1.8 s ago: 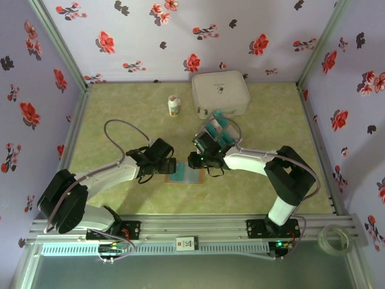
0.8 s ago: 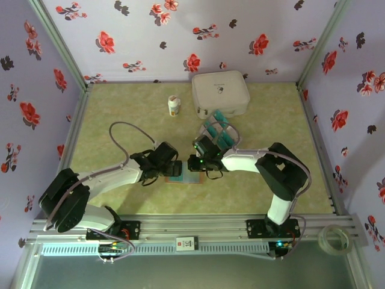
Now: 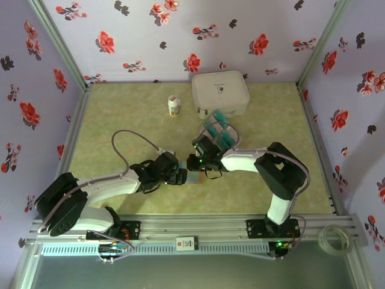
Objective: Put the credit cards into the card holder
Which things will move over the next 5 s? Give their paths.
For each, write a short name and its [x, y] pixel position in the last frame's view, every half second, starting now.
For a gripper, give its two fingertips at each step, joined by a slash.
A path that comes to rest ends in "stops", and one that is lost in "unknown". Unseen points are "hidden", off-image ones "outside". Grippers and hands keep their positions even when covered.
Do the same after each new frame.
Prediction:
robot's left gripper: [162, 171]/[183, 173] [164, 172]/[184, 176] [163, 174]/[183, 178] [162, 174]/[182, 179] [162, 174]/[182, 179] [162, 169]/[183, 173] [148, 161]/[169, 160] [143, 162]/[165, 161] [143, 164]/[165, 162] [147, 165]/[168, 165] [150, 166]/[171, 165]
robot's right gripper: [189, 165]/[191, 165] [189, 165]/[190, 165] [187, 165]/[191, 165] [188, 161]/[195, 161] [188, 164]/[196, 165] [184, 164]/[192, 164] [168, 162]/[176, 162] [168, 160]/[176, 160] [197, 161]/[207, 160] [206, 167]/[209, 166] [211, 165]/[217, 166]

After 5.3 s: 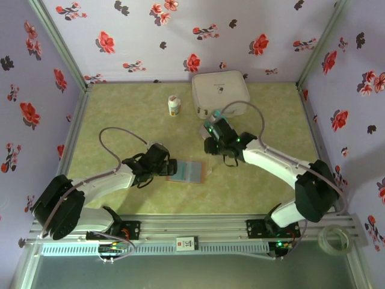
white patterned credit card: [206, 135] [206, 135] [206, 135] [206, 135] [205, 135] [204, 133] [202, 139] [196, 152] [192, 161] stops
robot's left gripper: [151, 165]/[172, 164] [145, 162]/[166, 159] [141, 165]/[161, 161] [140, 167]/[160, 163] [140, 168]/[160, 163] [140, 167]/[160, 163] [140, 167]/[160, 164] [141, 169]/[161, 166] [149, 169]/[170, 171] stops
robot's right gripper: [209, 146]/[218, 146] [206, 133]/[213, 132] [204, 133]/[209, 131] [205, 134]/[209, 133] [206, 134]/[208, 134] [205, 132]/[205, 132] [205, 132]/[205, 132] [197, 160]/[197, 160] [194, 161]/[194, 161] [195, 164]/[195, 164] [193, 165]/[193, 165]

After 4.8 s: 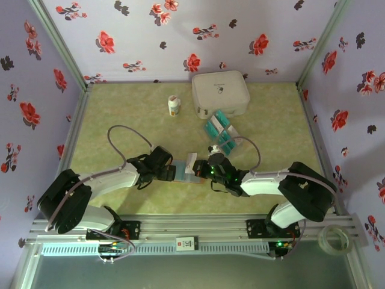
white patterned credit card: [191, 163] [190, 164] [189, 165] [188, 166] [188, 167] [187, 169] [187, 170] stops
robot's right gripper: [194, 164]/[194, 164] [192, 165]/[192, 165] [192, 165]/[192, 165] [192, 166]/[192, 166] [192, 168]/[192, 168] [191, 170]/[191, 170] [191, 172]/[191, 172] stops

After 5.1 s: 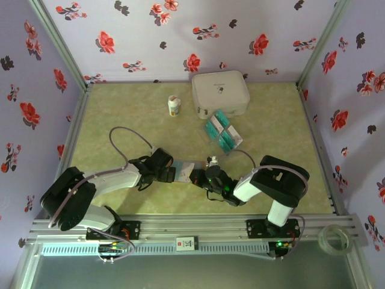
white patterned credit card: [186, 172] [185, 172] [184, 172] [183, 172] [183, 172] [183, 172] [181, 172] [178, 172] [176, 172] stops
robot's left gripper: [150, 169]/[170, 172] [150, 169]/[170, 172] [149, 169]/[170, 171] [138, 165]/[159, 164] [136, 168]/[158, 167] stops
robot's right gripper: [190, 174]/[191, 174] [185, 171]/[189, 173] [188, 167]/[197, 169] [192, 167]/[199, 167] [191, 169]/[196, 169] [189, 169]/[194, 169] [186, 168]/[190, 168] [180, 168]/[184, 168] [180, 165]/[183, 165] [184, 167]/[184, 167] [183, 168]/[183, 168]

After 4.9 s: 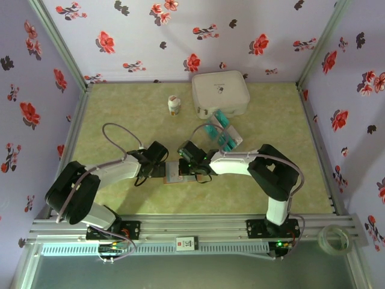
robot's left gripper: [137, 170]/[159, 170] [138, 170]/[159, 170] [136, 170]/[157, 169] [132, 163]/[154, 160] [136, 168]/[157, 166] [138, 172]/[159, 170] stops
robot's right gripper: [183, 168]/[183, 168] [179, 169]/[180, 169] [178, 167]/[178, 167] [188, 161]/[190, 161] [196, 167]/[201, 167] [192, 169]/[199, 169] [190, 168]/[198, 168] [190, 169]/[198, 169] [189, 169]/[196, 169] [188, 169]/[195, 169] [185, 166]/[194, 166]

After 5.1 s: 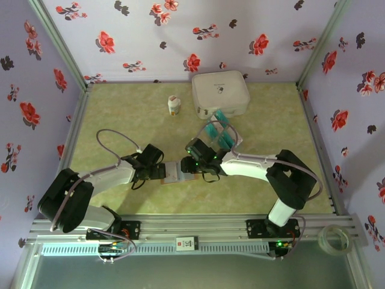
robot's left gripper: [139, 172]/[160, 171] [139, 172]/[160, 171] [139, 172]/[160, 171] [131, 169]/[153, 165] [123, 167]/[144, 161] [128, 168]/[149, 163] [136, 168]/[158, 165] [140, 167]/[161, 164] [142, 167]/[163, 165] [142, 167]/[164, 165] [144, 164]/[165, 163]
robot's right gripper: [185, 166]/[194, 166] [186, 169]/[195, 169] [178, 167]/[186, 167] [166, 168]/[174, 169] [161, 168]/[169, 168] [192, 157]/[201, 158] [200, 161]/[210, 161] [201, 164]/[210, 164] [204, 164]/[204, 164] [207, 162]/[216, 162] [219, 136]/[229, 136]

